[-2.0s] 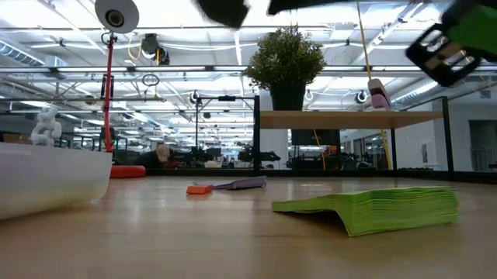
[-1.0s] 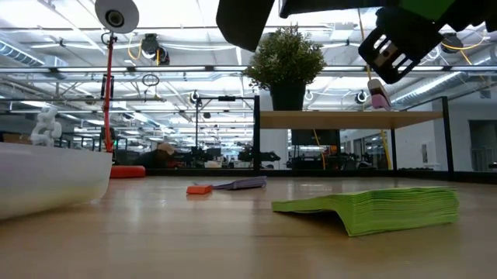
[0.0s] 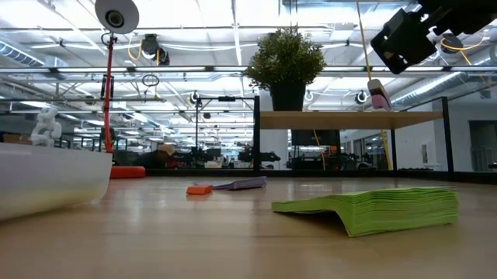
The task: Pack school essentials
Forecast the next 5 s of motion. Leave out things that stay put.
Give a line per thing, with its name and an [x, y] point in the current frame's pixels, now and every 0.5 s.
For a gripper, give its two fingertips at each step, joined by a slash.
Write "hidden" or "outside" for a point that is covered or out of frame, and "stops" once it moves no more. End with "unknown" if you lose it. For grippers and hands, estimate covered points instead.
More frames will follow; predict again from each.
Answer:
dark green block: hidden [2, 101] [2, 115] [2, 126] hidden hidden hidden hidden hidden hidden hidden
robot's left gripper: outside outside outside outside outside outside [92, 20]/[90, 18] [97, 75]/[96, 75] stops
robot's right gripper: [435, 0]/[387, 43] [386, 23]/[355, 53] [376, 28]/[349, 57] [377, 27]/[350, 57] [340, 65]/[323, 84] [308, 75]/[292, 88] [252, 101]/[235, 108] [207, 127]/[186, 127] [213, 186]/[185, 177] [225, 195]/[209, 191] [226, 191]/[213, 192]

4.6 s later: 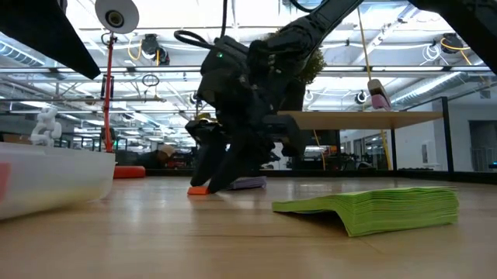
orange eraser: [200, 189] [205, 189] [200, 185] [206, 179] [226, 146] [255, 96] [274, 62] [274, 61] [218, 45] [136, 23] hidden
robot's left gripper: [97, 76]/[97, 75] [97, 75]/[97, 75] [99, 74]/[99, 73] [116, 72]/[116, 71] [164, 47]/[167, 38] [227, 59]/[239, 47] [261, 54]/[276, 45] [274, 60]/[275, 59] [245, 45]/[246, 45] outside outside
robot's right gripper: [224, 196]/[209, 193] [229, 193]/[211, 192] [225, 193]/[202, 186] [211, 190]/[209, 189] [236, 141]/[235, 142] [266, 91]/[265, 92] [278, 64]/[276, 66] [276, 60]/[274, 63] [314, 62]/[295, 74] [368, 51]/[338, 64] [372, 55]/[341, 66]

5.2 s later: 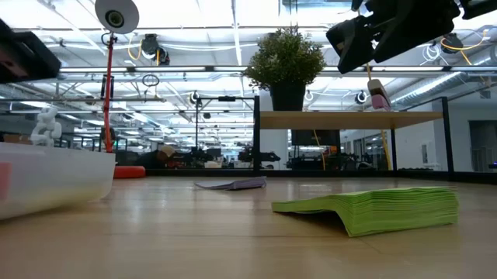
robot's left gripper: outside outside outside outside outside outside outside [131, 80]/[131, 79] [195, 116]/[195, 116] [226, 158]/[226, 158] [219, 182]/[219, 182]
robot's right gripper: [372, 55]/[341, 66] [372, 55]/[341, 66] [372, 55]/[342, 67] [372, 55]/[342, 67] [372, 55]/[342, 67] [372, 55]/[341, 67] [370, 55]/[340, 67] [323, 102]/[304, 99] [282, 166]/[269, 151] [264, 184]/[253, 169] [264, 182]/[259, 177]

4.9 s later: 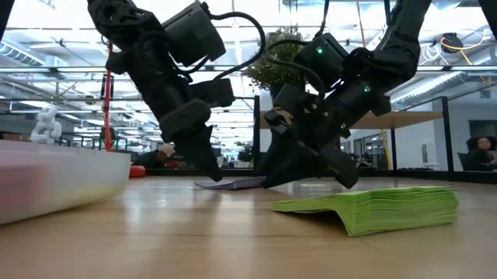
purple sticky note pad: [235, 184] [235, 183] [243, 170] [243, 169] [243, 167] [229, 133] [195, 54] [93, 77] [24, 114] [37, 123] [49, 115]
robot's left gripper: [220, 181]/[220, 181] [223, 181]/[223, 181] [247, 145]/[248, 145] [237, 141]/[244, 147] [234, 158]/[238, 164] [232, 148]/[233, 148] [188, 44]/[188, 44] [91, 12]/[91, 12] outside [1, 131]/outside [39, 112]/[37, 109]
robot's right gripper: [264, 183]/[257, 175] [262, 181]/[262, 181] [266, 158]/[266, 158] [267, 157]/[267, 157] [265, 154]/[265, 154] [272, 142]/[266, 139] [312, 91]/[297, 93] [336, 97]/[320, 97] stops

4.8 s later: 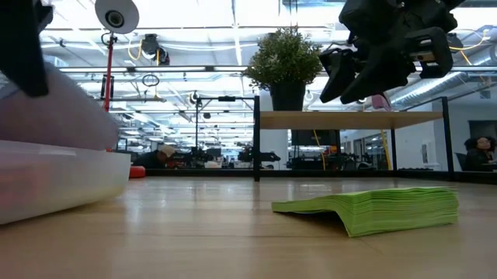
purple sticky note pad: [50, 115] [48, 117] [45, 119] [41, 119] [32, 115] [27, 110] [37, 108] [34, 119] [31, 130] [23, 135] [13, 136]
robot's left gripper: [40, 104]/[36, 99] [41, 119]/[35, 113] [21, 122]/[17, 118] [38, 110]/[30, 99] [33, 100]/outside [11, 97]/outside [26, 92]/outside [38, 87]/outside [40, 84]/outside [6, 119]/outside outside
robot's right gripper: [339, 96]/[322, 95] [340, 96]/[322, 96] [339, 96]/[322, 96] [276, 36]/[269, 46] [186, 41]/[186, 43] [141, 59]/[141, 59] [90, 85]/[90, 85] [90, 86]/[90, 86] [83, 67]/[83, 67] [170, 106]/[170, 106] [375, 147]/[374, 147]

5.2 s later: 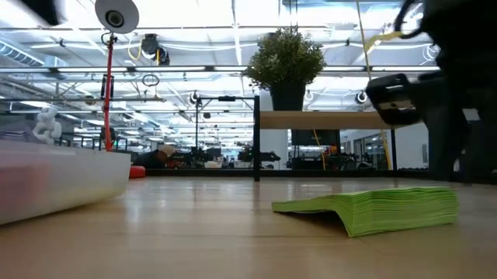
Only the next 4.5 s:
lime green sticky note pad: [373, 209] [373, 209] [373, 209] [375, 209] [383, 206] [398, 200] [382, 195] [374, 126] [367, 112] [367, 96]
robot's left gripper: [51, 27]/[48, 24] [274, 60]/[274, 52] [324, 135]/[315, 167] [333, 188]/[318, 227] [345, 201]/[335, 232] [350, 190]/[346, 219] [348, 197]/[346, 212] [345, 119]/[345, 120] [342, 96]/[343, 95] [343, 74]/[344, 73]
robot's right gripper: [449, 174]/[431, 172] [452, 176]/[405, 161] [447, 174]/[403, 166] [472, 166]/[422, 168] [473, 209]/[428, 208] [491, 204]/[436, 207] [457, 196]/[416, 205] [436, 157]/[405, 161] [435, 97]/[380, 88] [409, 87]/[364, 78]

